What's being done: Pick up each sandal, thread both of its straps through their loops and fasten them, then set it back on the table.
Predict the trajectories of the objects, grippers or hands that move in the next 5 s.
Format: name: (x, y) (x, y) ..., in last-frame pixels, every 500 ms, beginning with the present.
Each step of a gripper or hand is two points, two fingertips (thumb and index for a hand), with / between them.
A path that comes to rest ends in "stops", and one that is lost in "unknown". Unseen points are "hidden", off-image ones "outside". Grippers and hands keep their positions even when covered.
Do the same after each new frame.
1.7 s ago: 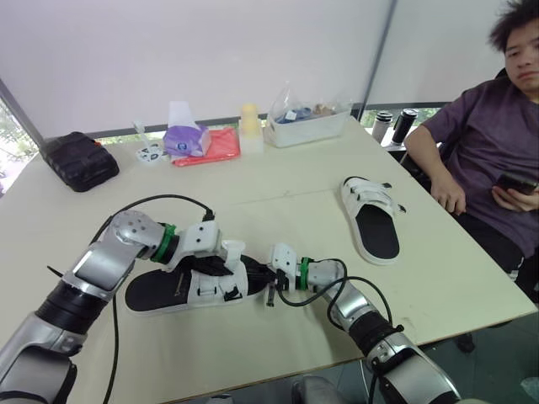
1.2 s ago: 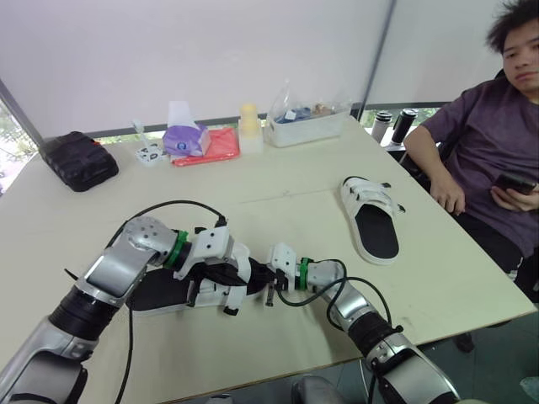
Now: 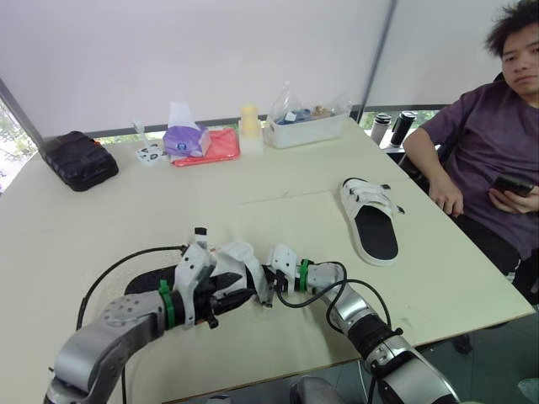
left gripper: (242, 276)/(255, 291) (250, 276)/(257, 284) (258, 275)/(259, 278) (223, 247)/(223, 249) (230, 254)/(230, 257) (230, 268)/(230, 271) (225, 272)/(224, 275) (220, 272)/(219, 275) (229, 273)/(228, 276) (242, 278)/(240, 281) (254, 284)/(252, 288)

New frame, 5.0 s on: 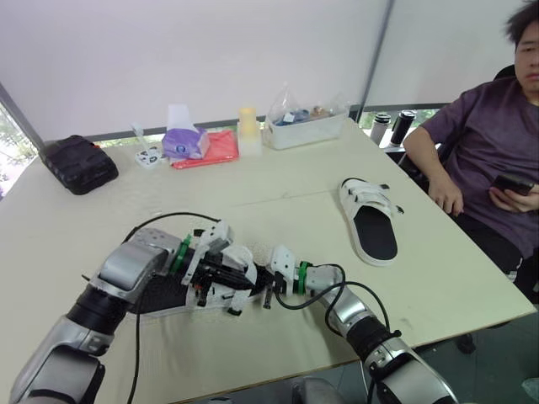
black smartphone: (513, 184) (512, 184) (509, 185) (507, 184) (487, 189) (476, 215) (475, 203) (467, 199) (446, 199) (439, 199) (433, 199)
left gripper: (254, 284)/(252, 288) (245, 286)/(244, 289) (229, 279)/(241, 291) (232, 306)/(248, 321) (252, 303)/(263, 313) (265, 306)/(266, 309) (243, 290)/(243, 293) (233, 247)/(233, 251) (229, 269)/(229, 272) stops
hand on the left: (462, 210)/(456, 215) (461, 210)/(455, 215) (459, 212)/(453, 216) (456, 212)/(451, 216) (454, 207)/(448, 211) (430, 177)/(418, 178) (430, 172)/(420, 173) (433, 169)/(423, 170) (430, 167)/(416, 165) (423, 170)/(413, 171) (415, 174)/(409, 177)
hand on the right: (505, 190)/(490, 189) (504, 190)/(489, 187) (502, 191)/(486, 190) (499, 191)/(484, 189) (497, 192)/(468, 191) (493, 217)/(464, 216) (493, 210)/(463, 204) (488, 205)/(460, 199) (461, 200)/(442, 208) (450, 198)/(436, 208) (439, 196)/(431, 207)

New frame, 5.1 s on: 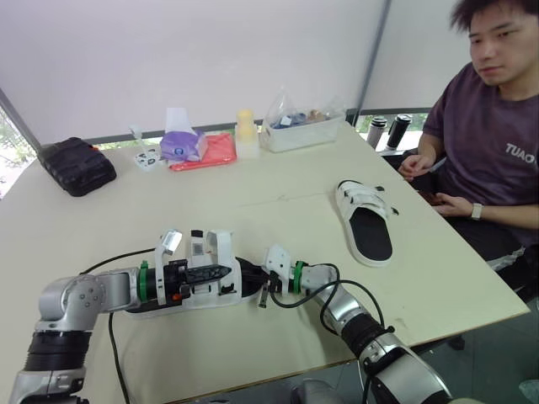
left gripper: (231, 268)/(231, 271) (232, 279)/(232, 282) (229, 287)/(229, 290) (228, 294)/(228, 297) (236, 284)/(238, 287) (236, 266)/(238, 269) (237, 282)/(237, 285) (229, 276)/(231, 282) (208, 276)/(217, 292) (209, 287)/(221, 307) (224, 305)/(238, 325)
hand on the right: (437, 195)/(430, 207) (435, 193)/(428, 205) (433, 192)/(426, 203) (432, 190)/(425, 202) (433, 191)/(425, 202) (432, 191)/(425, 202) (433, 191)/(425, 202) (432, 191)/(424, 202) (430, 189)/(423, 201) (428, 190)/(424, 203) (426, 192)/(428, 206)

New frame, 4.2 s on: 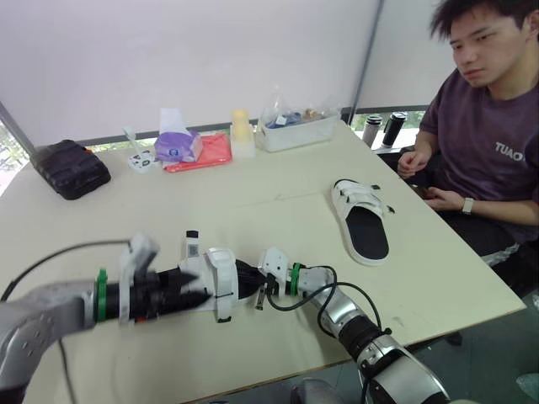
black smartphone: (422, 192) (425, 196) (428, 200) (428, 203) (428, 206) (428, 206) (431, 208) (436, 212) stops
left gripper: (200, 276)/(211, 296) (215, 294)/(228, 314) (229, 316)/(240, 332) (238, 334)/(238, 338) (247, 291)/(247, 295) (242, 248)/(242, 251) (225, 229)/(229, 234) (218, 240)/(228, 249) (222, 244)/(229, 252) (227, 229)/(228, 232) (220, 241)/(223, 244)
hand on the left: (410, 174)/(404, 177) (412, 177)/(407, 180) (412, 181)/(407, 183) (409, 188)/(402, 185) (407, 188)/(401, 183) (406, 188)/(400, 182) (408, 189)/(401, 184) (414, 192)/(407, 190) (417, 189)/(411, 192) (415, 194)/(409, 190) (418, 180)/(417, 195)
hand on the right: (429, 189)/(422, 200) (427, 191)/(426, 204) (426, 195)/(430, 208) (431, 206)/(434, 213) (432, 211)/(438, 218) (431, 211)/(438, 219) (434, 213)/(440, 221) (439, 218)/(445, 225) stops

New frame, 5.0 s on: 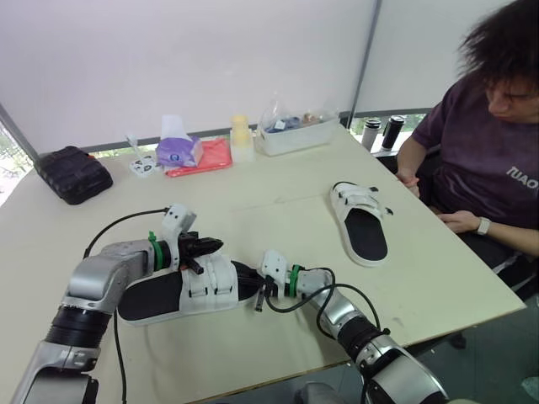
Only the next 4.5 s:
white sandal with black insole: (191, 290) (200, 286) (207, 281) (211, 278) (214, 276) (225, 244) (233, 201) (225, 203) (218, 208) (219, 209)
black smartphone: (437, 211) (459, 213) (472, 215) hidden hidden hidden hidden hidden hidden hidden
left gripper: (220, 241)/(223, 244) (199, 225)/(218, 234) (192, 241)/(211, 250) (214, 277)/(218, 281) (241, 269)/(242, 271) (253, 227)/(255, 230) (249, 175)/(256, 181) (230, 180)/(246, 189) (210, 209)/(232, 217) (209, 236)/(236, 252)
right gripper: (237, 274)/(237, 278) (249, 273)/(248, 276) (277, 270)/(276, 273) (314, 268)/(314, 270) (326, 271)/(326, 273) (323, 269)/(322, 272) (314, 262)/(313, 265) (316, 260)/(316, 263) (327, 259)/(326, 261) (339, 257)/(339, 259)
hand on the left: (418, 180)/(417, 195) (441, 178)/(439, 194) (458, 173)/(456, 189) (468, 169)/(464, 183) (466, 172)/(459, 175) (455, 172)/(448, 166) (459, 174)/(452, 168) (456, 174)/(449, 169) (444, 172)/(438, 167) (446, 174)/(440, 169)
hand on the right: (438, 216)/(446, 225) (461, 218)/(468, 227) (478, 217)/(485, 226) (483, 212)/(490, 222) (485, 213)/(492, 223) (489, 215)/(496, 225) (493, 217)/(500, 227) (488, 215)/(495, 225) (477, 209)/(484, 219) (477, 209)/(484, 219)

